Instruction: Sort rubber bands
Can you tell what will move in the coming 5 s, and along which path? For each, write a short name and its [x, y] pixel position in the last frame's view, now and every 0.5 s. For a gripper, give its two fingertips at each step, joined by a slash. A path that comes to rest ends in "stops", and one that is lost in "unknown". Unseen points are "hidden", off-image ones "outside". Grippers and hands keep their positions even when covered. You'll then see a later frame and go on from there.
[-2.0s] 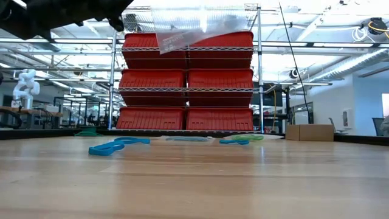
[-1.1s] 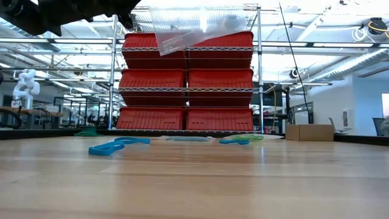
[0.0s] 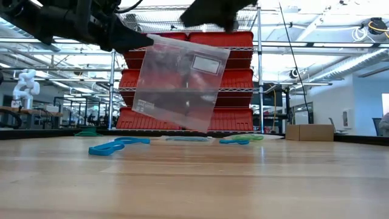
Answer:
clear plastic zip bag: [182, 82] [183, 86] [184, 89] [184, 89] [184, 90] [180, 91] stops
robot's left gripper: [153, 43]/[153, 43] [154, 54]/[154, 54] [155, 51]/[155, 51] stops
robot's right gripper: [181, 16]/[184, 22] [153, 45]/[157, 47] [160, 54]/[160, 54] [165, 54]/[167, 55] [154, 39]/[157, 43] [158, 45]/[159, 47] [167, 55]/[167, 55] [192, 63]/[192, 63] [220, 69]/[220, 69] [228, 70]/[228, 70] [195, 49]/[195, 49]

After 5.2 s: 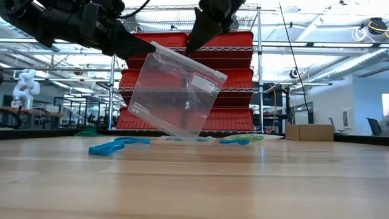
clear plastic zip bag: [177, 92] [178, 91] [171, 90] [165, 91] [162, 93] [149, 93] [147, 88] [167, 82] [160, 82] [156, 83] [177, 88]
robot's left gripper: [156, 50]/[156, 50] [156, 49]/[156, 49] [156, 50]/[156, 50] [155, 51]/[155, 51] [154, 53]/[154, 53] [155, 52]/[155, 52] [154, 53]/[154, 53] [157, 37]/[157, 37] [166, 31]/[166, 31] [165, 37]/[165, 37] [169, 42]/[169, 42]
robot's right gripper: [187, 51]/[188, 51] [178, 54]/[178, 54] [174, 74]/[174, 74] [160, 75]/[160, 75] [144, 76]/[144, 76] [136, 73]/[139, 75] [153, 75]/[162, 80] [161, 61]/[161, 61] [142, 62]/[142, 62] [162, 84]/[168, 88] [173, 54]/[179, 63]

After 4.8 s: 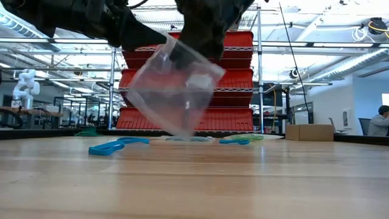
clear plastic zip bag: [176, 85] [179, 93] [174, 91] stops
blue rubber band: [234, 142] [234, 142] [234, 142] [234, 142] [234, 142] [236, 143] [233, 85] [190, 34] [187, 34] [187, 48] [186, 53]
robot's left gripper: [166, 40]/[166, 40] [168, 48]/[168, 48] [159, 43]/[159, 43] [157, 44]/[157, 44] stops
robot's right gripper: [171, 61]/[177, 69] [186, 28]/[190, 41] [250, 83]/[253, 85] [239, 135]/[245, 134] [230, 151]/[236, 149] [232, 144]/[232, 144] [230, 83]/[230, 83] [194, 25]/[194, 25] [187, 25]/[187, 25] [183, 42]/[183, 42] [180, 29]/[180, 29]

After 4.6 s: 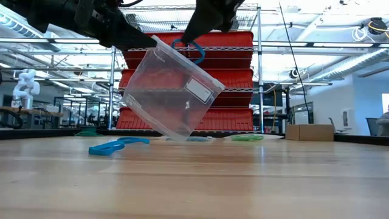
blue rubber band: [188, 52] [185, 53] [183, 54] [182, 58] [183, 52] [184, 44] [183, 52] [181, 60] [179, 68] [173, 77] [178, 95]
robot's right gripper: [183, 41]/[183, 41] [180, 29]/[180, 29] [180, 48]/[180, 48] [178, 53]/[178, 53] [181, 48]/[181, 48] [181, 27]/[181, 27] [184, 29]/[184, 29] [185, 39]/[185, 39] [178, 57]/[178, 57] [168, 44]/[171, 49] [175, 27]/[179, 36]

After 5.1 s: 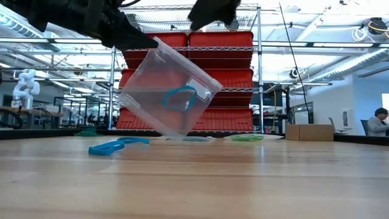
clear plastic zip bag: [170, 90] [167, 88] [163, 86] [161, 84] [162, 81] [162, 79] stops
blue rubber band: [180, 99] [176, 96] [172, 94] [171, 91] [171, 88] [172, 86] [171, 86] stops
blue rubber band: [106, 148] [106, 148] [106, 148] [109, 135] [116, 103] [132, 66] [174, 24] [177, 32] [174, 39] [171, 43] [169, 65]
robot's left gripper: [158, 45]/[158, 45] [155, 49]/[155, 49] [147, 40]/[147, 40] [145, 39]/[145, 39] [145, 39]/[145, 39] [147, 35]/[147, 35] stops
robot's right gripper: [186, 21]/[188, 30] [166, 32]/[167, 49] [121, 111]/[129, 116] [118, 136]/[125, 136] [121, 148]/[122, 148] [141, 48]/[141, 48] [177, 21]/[177, 21] [179, 30]/[179, 30] [179, 34]/[179, 34] [174, 42]/[174, 42] [165, 36]/[168, 38]

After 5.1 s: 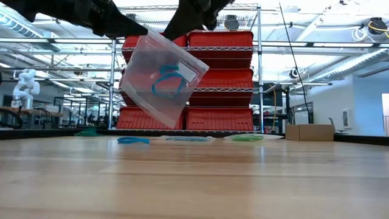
clear plastic zip bag: [163, 77] [153, 82] [148, 80] [143, 78] [143, 78] [143, 77] [144, 76] [145, 76] [145, 76] [146, 79] [149, 90]
blue rubber band: [168, 85] [161, 92] [157, 90] [153, 89] [153, 88] [154, 88] [154, 86] [152, 87] [148, 89] [149, 95] [157, 112]
blue rubber band: [169, 71] [164, 80] [159, 77] [156, 75] [156, 75] [156, 74] [156, 73] [152, 77] [146, 87] [147, 100] [154, 115]
blue rubber band: [133, 141] [133, 141] [133, 141] [133, 141] [136, 141] [143, 86] [154, 61] [157, 48] [149, 55] [151, 72] [159, 96]
robot's left gripper: [147, 32]/[147, 32] [145, 41]/[145, 41] [134, 39]/[134, 39] [132, 39]/[132, 39] [132, 38]/[132, 38] [133, 38]/[133, 38] [134, 36]/[134, 36] [134, 35]/[134, 35] [134, 34]/[134, 34] [134, 36]/[134, 36] [133, 48]/[133, 48]
robot's right gripper: [165, 35]/[169, 38] [179, 20]/[179, 31] [140, 95]/[147, 100] [129, 139]/[142, 140] [139, 147]/[140, 147] [137, 90]/[137, 90] [161, 23]/[161, 23] [158, 50]/[158, 50] [148, 48]/[150, 48] [146, 42]/[154, 43] [169, 20]/[169, 20]

